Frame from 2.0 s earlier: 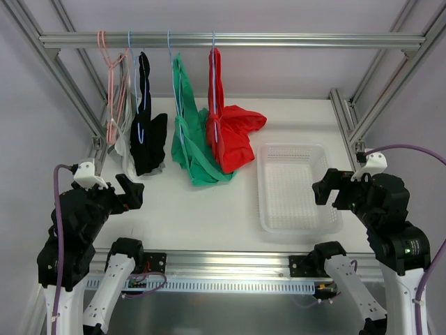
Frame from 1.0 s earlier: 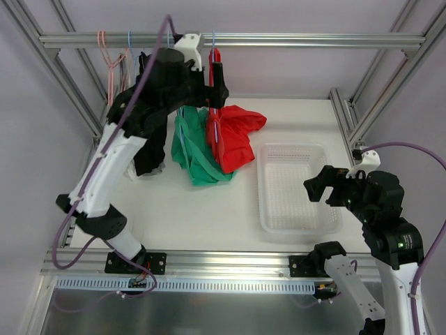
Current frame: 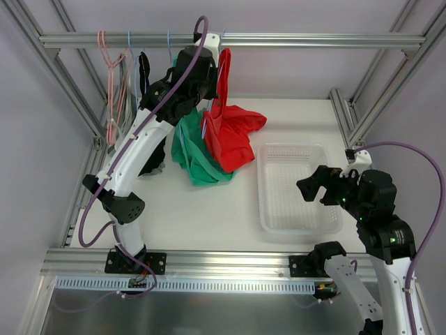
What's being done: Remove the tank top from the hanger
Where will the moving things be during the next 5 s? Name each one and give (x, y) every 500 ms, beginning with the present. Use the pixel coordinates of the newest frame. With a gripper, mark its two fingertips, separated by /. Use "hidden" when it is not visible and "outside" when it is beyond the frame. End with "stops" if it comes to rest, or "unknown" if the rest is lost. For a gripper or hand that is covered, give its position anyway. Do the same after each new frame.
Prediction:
red tank top: (231, 126) (232, 127) (233, 129) (233, 129) (233, 129) (233, 127) (233, 127) (228, 143) (221, 163) (221, 179) (219, 181)
blue wire hanger: (215, 87) (218, 87) (218, 87) (225, 85) (223, 87) (218, 87) (217, 87) (210, 119) (193, 148) (195, 171) (190, 176)
robot's left gripper: (213, 82)/(213, 83) (217, 82)/(217, 82) (215, 81)/(215, 81) (223, 83)/(224, 83) (225, 86)/(226, 86) (221, 85)/(221, 85) (222, 84)/(222, 84) (213, 116)/(213, 116) (191, 157)/(191, 157) (195, 182)/(196, 182) (195, 185)/(195, 185)
robot's right gripper: (298, 182)/(323, 182) (298, 181)/(323, 182) (299, 181)/(323, 182) (299, 182)/(323, 182) (299, 182)/(323, 182) (299, 182)/(323, 182) (299, 183)/(323, 182) (295, 183)/(318, 180) (275, 174)/(287, 163) (236, 165)/(249, 153) (237, 150)/(239, 148)

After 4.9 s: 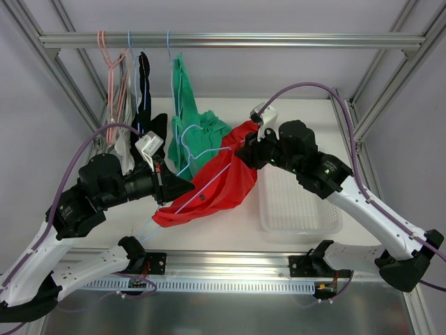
red tank top: (219, 181) (220, 181) (221, 177) (225, 173) (223, 181) (220, 190) stops
blue wire hanger: (190, 175) (192, 179) (197, 164) (210, 130) (204, 132) (197, 135) (217, 104) (224, 86) (220, 82) (221, 86) (224, 87)
robot's left gripper: (195, 185)/(195, 185) (197, 191)/(197, 191) (196, 180)/(196, 180) (209, 139)/(209, 140) (219, 132)/(219, 132) (199, 144)/(199, 144) (227, 84)/(227, 84) (227, 87)/(227, 87) (226, 83)/(226, 83) (223, 96)/(228, 96) (173, 97)/(202, 96)
robot's right gripper: (236, 152)/(240, 149) (256, 133)/(256, 133) (259, 134)/(259, 134) (236, 179)/(236, 179) (226, 193)/(227, 192) (237, 192)/(257, 180) (245, 186)/(267, 176) (246, 185)/(268, 175) (240, 188)/(262, 177) (233, 193)/(253, 180) (220, 191)/(238, 175)

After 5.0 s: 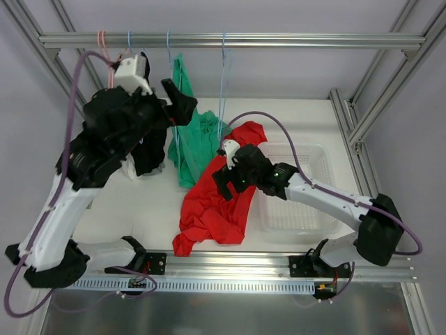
red tank top: (220, 190) (220, 191) (229, 191) (267, 170) (300, 163) (294, 181) stops
blue wire hanger: (176, 94) (176, 94) (175, 94) (173, 93) (173, 93) (173, 93) (173, 93) (173, 93) (173, 91) (172, 88) (165, 111)
robot's left gripper: (168, 100)/(196, 99) (138, 157)/(164, 161) (127, 176)/(153, 180) (126, 176)/(152, 179) (125, 176)/(151, 179) (125, 165)/(151, 168) (134, 101)/(168, 98) (156, 84)/(177, 84) (172, 88)/(173, 88) (171, 82)/(172, 82) (163, 105)/(163, 105)
robot's right gripper: (219, 192)/(236, 176) (211, 207)/(224, 196) (224, 191)/(224, 191) (284, 113)/(284, 113) (325, 116)/(325, 116) (304, 157)/(304, 157) (299, 160)/(325, 165) (285, 163)/(307, 163) (282, 166)/(302, 162) (281, 166)/(301, 162) (274, 170)/(291, 161)

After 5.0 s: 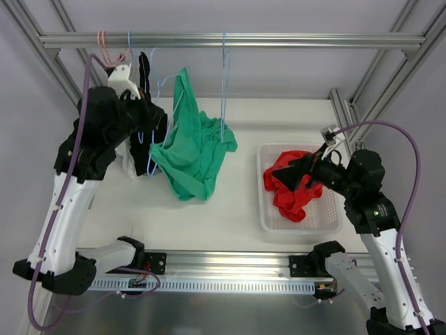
green tank top: (193, 147) (194, 172) (194, 181) (194, 181) (195, 182) (203, 183) (209, 190) (205, 198) stops
blue wire hanger: (164, 113) (174, 194) (179, 217) (180, 216) (181, 215) (187, 186) (190, 135) (174, 110) (167, 113) (189, 90) (204, 83)
robot's left gripper: (163, 109)/(163, 109) (174, 199)/(174, 199) (179, 221)/(179, 222) (178, 219)/(178, 219) (178, 219)/(178, 219) (171, 215)/(171, 216) (163, 139)/(164, 140) (169, 135)/(169, 136) (168, 146)/(168, 146) (189, 91)/(190, 91) (208, 85)/(208, 85)
robot's right gripper: (273, 171)/(289, 162) (230, 197)/(242, 182) (220, 191)/(231, 182) (215, 188)/(221, 183) (232, 169)/(232, 169) (254, 156)/(254, 156) (246, 176)/(246, 176) (218, 199)/(218, 199) (213, 211)/(230, 195) (231, 202)/(250, 186) (236, 201)/(255, 185)

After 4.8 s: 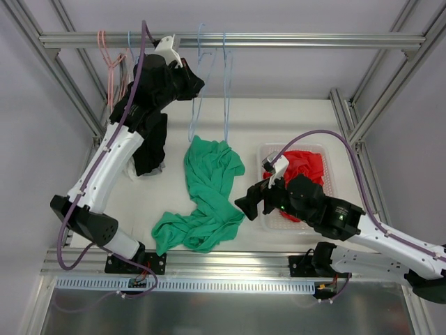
green tank top: (206, 200) (206, 200) (206, 200) (206, 200) (206, 200) (210, 204) (226, 201) (300, 160) (301, 176) (291, 187) (290, 187)
blue wire hanger: (200, 82) (211, 85) (213, 85) (206, 86) (207, 87) (209, 87) stops
robot's left gripper: (203, 82)/(203, 82) (213, 88)/(214, 88) (216, 88)/(216, 88) (193, 92)/(213, 92) (153, 105)/(182, 104) (124, 152)/(152, 153) (120, 178)/(147, 181) stops
robot's right gripper: (236, 201)/(255, 185) (235, 202)/(255, 186) (226, 203)/(246, 190) (219, 206)/(237, 193) (208, 212)/(220, 196) (207, 206)/(207, 205) (242, 170)/(243, 169) (328, 114)/(330, 113) (303, 145)/(305, 144) (294, 161)/(295, 161) (285, 176)/(286, 176)

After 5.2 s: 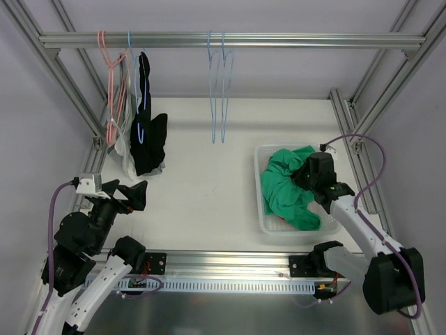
red tank top: (290, 186) (295, 186) (299, 186) (299, 186) (299, 186) (299, 186) (299, 186) hidden hidden hidden (299, 186)
green tank top: (289, 188) (297, 188) (303, 188) stops
black tank top: (147, 131) (147, 131) (147, 131) (147, 131) (147, 131) (148, 129) (149, 128) (162, 156) (175, 184) (182, 196) (185, 193)
blue wire hanger: (138, 89) (138, 89) (138, 89) (138, 89) (138, 89) (140, 86) (142, 83) (159, 141) (175, 198) (183, 222) (183, 217)
white plastic basket: (295, 190) (302, 190) (307, 190) stops
robot's left gripper: (118, 179)/(145, 180) (115, 177)/(142, 176) (108, 133)/(141, 130) (115, 83)/(146, 81) (134, 84)/(141, 83) (141, 82)/(141, 82) (143, 75)/(144, 75) (155, 127)/(155, 127) (177, 218)/(178, 218) (179, 223)/(179, 224) (179, 220)/(179, 220)
robot's right gripper: (294, 176)/(294, 176) (301, 179)/(302, 179) (309, 166)/(330, 181) (303, 154)/(328, 158) (281, 165)/(298, 160) (281, 167)/(298, 160) (282, 167)/(299, 160) (277, 171)/(290, 160) (230, 195)/(241, 182) (218, 192)/(226, 187) (241, 169)/(241, 169)

